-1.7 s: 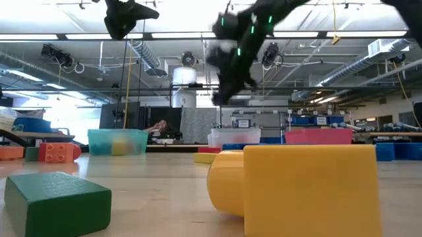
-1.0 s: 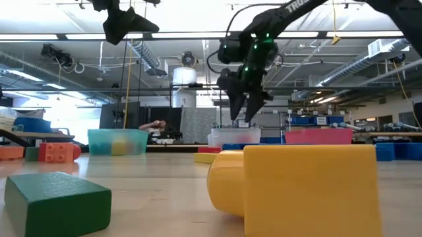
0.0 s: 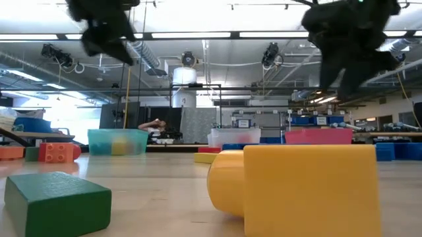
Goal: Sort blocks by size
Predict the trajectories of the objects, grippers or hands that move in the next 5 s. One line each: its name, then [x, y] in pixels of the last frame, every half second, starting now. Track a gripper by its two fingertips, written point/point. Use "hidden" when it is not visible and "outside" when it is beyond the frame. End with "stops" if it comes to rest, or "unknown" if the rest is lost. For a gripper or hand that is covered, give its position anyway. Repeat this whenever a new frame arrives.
small blue block: hidden hidden hidden hidden hidden hidden [210, 81] [219, 90] [226, 126] hidden hidden
robot's left gripper: [133, 64]/[134, 40] outside outside outside outside outside [190, 90]/[201, 82] [220, 94]/[226, 92] [222, 121]/[231, 118] [221, 112]/[231, 108] [206, 90]/[215, 84]
robot's right gripper: [322, 93]/[339, 101] [330, 97]/[339, 106] [318, 87]/[326, 100] [297, 75]/[309, 92] [294, 72]/[305, 90] [307, 71]/[311, 90] [330, 83]/[332, 99] [331, 97]/[344, 112] [314, 92]/[329, 109] [313, 91]/[328, 108] [318, 89]/[331, 107]

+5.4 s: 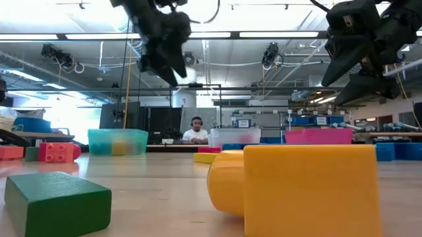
green rectangular wooden block: [57, 203] [57, 203] [57, 203] [66, 199] [110, 176] [205, 56] [235, 50] [242, 61] [239, 63] [237, 65] [237, 67]
robot's left gripper: [177, 86]/[185, 78] [164, 65]/[144, 55] [133, 100]/[46, 85] [94, 200]/outside [94, 190]/[56, 199] [226, 21]/[228, 17] [231, 52]/[234, 54] [238, 62]/[240, 64] [234, 66]/[236, 68] stops
robot's right gripper: [324, 88]/[335, 106] [327, 87]/[335, 105] [334, 85]/[341, 104] [346, 81]/[350, 103] [352, 78]/[356, 101] [339, 74]/[345, 97] [278, 37]/[283, 60] [255, 49]/[262, 65] [235, 50]/[241, 66] [237, 58]/[239, 62] [237, 51]/[238, 55]

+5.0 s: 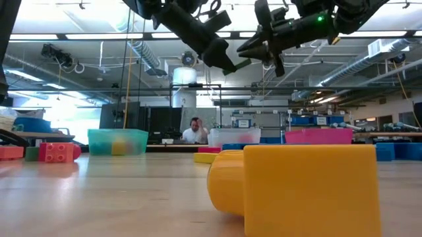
green rectangular wooden block: [237, 67] [237, 68] [237, 68] [237, 66] [240, 58] [240, 57] [272, 84] [309, 120] hidden hidden hidden
robot's left gripper: [233, 67]/[236, 70] [233, 66]/[236, 68] [232, 67]/[235, 70] [234, 64]/[236, 66] [236, 57]/[240, 59] [236, 59]/[242, 59] [235, 58]/[243, 58] [237, 55]/[246, 54] [237, 56]/[246, 54] [196, 72]/[206, 70] [129, 110]/[135, 111]
robot's right gripper: [237, 51]/[238, 55] [237, 54]/[240, 61] [240, 52]/[244, 60] [240, 57]/[246, 68] [240, 54]/[242, 60] [240, 51]/[241, 54] [275, 81]/[278, 83] [308, 124]/[311, 125] [304, 123]/[314, 126] [305, 109]/[314, 112] [305, 107]/[314, 110]

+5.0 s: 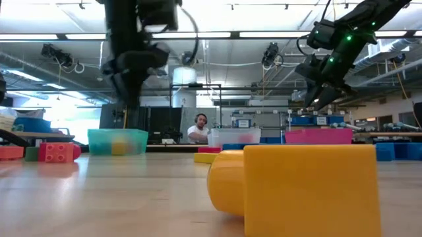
orange four-stud brick: [59, 153] [59, 153] [58, 153] [53, 153] [62, 147] [122, 116] [182, 85] [225, 44] [230, 31] [231, 27] [232, 26]
large red block: [59, 151] [59, 151] [57, 151] [50, 149] [51, 150] [54, 151] stops
robot's left gripper: [129, 110]/[135, 111] [82, 140]/[85, 142] [65, 146]/[66, 148] [56, 148]/[55, 149] [44, 159]/[41, 161] [48, 161]/[48, 162] [171, 112]/[175, 108] [231, 43]/[234, 35] [234, 33]/[237, 24] [235, 31]/[237, 22] [236, 29]/[238, 19]
robot's right gripper: [305, 107]/[314, 110] [304, 107]/[314, 110] [304, 107]/[314, 110] [304, 107]/[313, 110] [302, 106]/[312, 110] [302, 106]/[312, 110] [301, 93]/[308, 97] [276, 38]/[277, 47] [248, 13]/[246, 20] [233, 23]/[234, 27] [231, 25]/[233, 28]

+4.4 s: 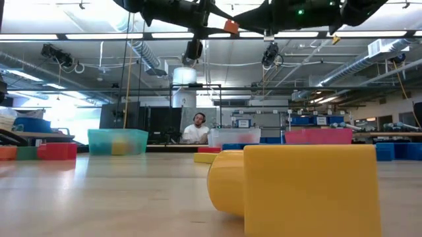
orange four-stud brick: [231, 27] [232, 26] [232, 25] [232, 26] [235, 30] [241, 56] [231, 92] hidden hidden hidden hidden
robot's left gripper: [235, 31]/[237, 22] [236, 28]/[238, 19] [236, 29]/[238, 19] [235, 33]/[239, 20] [232, 39]/[236, 25] [209, 63]/[214, 55] [184, 56]/[189, 50] [154, 51]/[157, 43] [144, 56]/[147, 50] [139, 62]/[142, 56] [145, 55]/[146, 49]
robot's right gripper: [234, 20]/[235, 24] [231, 25]/[233, 29] [231, 25]/[233, 27] [232, 25]/[233, 27] [235, 30]/[237, 32] [239, 53]/[243, 59] [226, 87]/[232, 91] [222, 124]/[230, 127] [219, 124]/[231, 128] [232, 89]/[242, 93] [257, 58]/[265, 64]

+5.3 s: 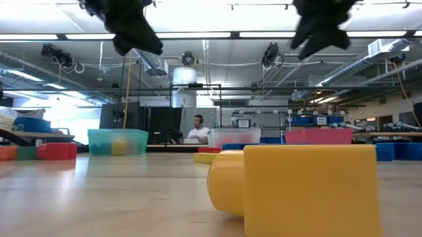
blue brick: [243, 155] [243, 155] [243, 155] [243, 155] [243, 155] [243, 155] [241, 155] [241, 144] [243, 124] [245, 105] hidden
robot's left gripper: [162, 52]/[163, 47] [205, 51]/[208, 46] [236, 118]/[249, 107] [252, 112]/[274, 97] [244, 77]/[265, 61] [247, 111]/[271, 99] [241, 154]/[265, 152] [239, 174]/[261, 176] [264, 149]/[277, 146] [265, 92]/[270, 89] [234, 109]/[238, 107]
robot's right gripper: [291, 51]/[298, 61] [335, 49]/[338, 62] [358, 36]/[356, 53] [371, 27]/[366, 46] [369, 25]/[364, 44] [366, 20]/[362, 39] [366, 20]/[362, 39] [366, 20]/[362, 40] [361, 23]/[357, 41] [348, 25]/[348, 42] [325, 32]/[331, 46]

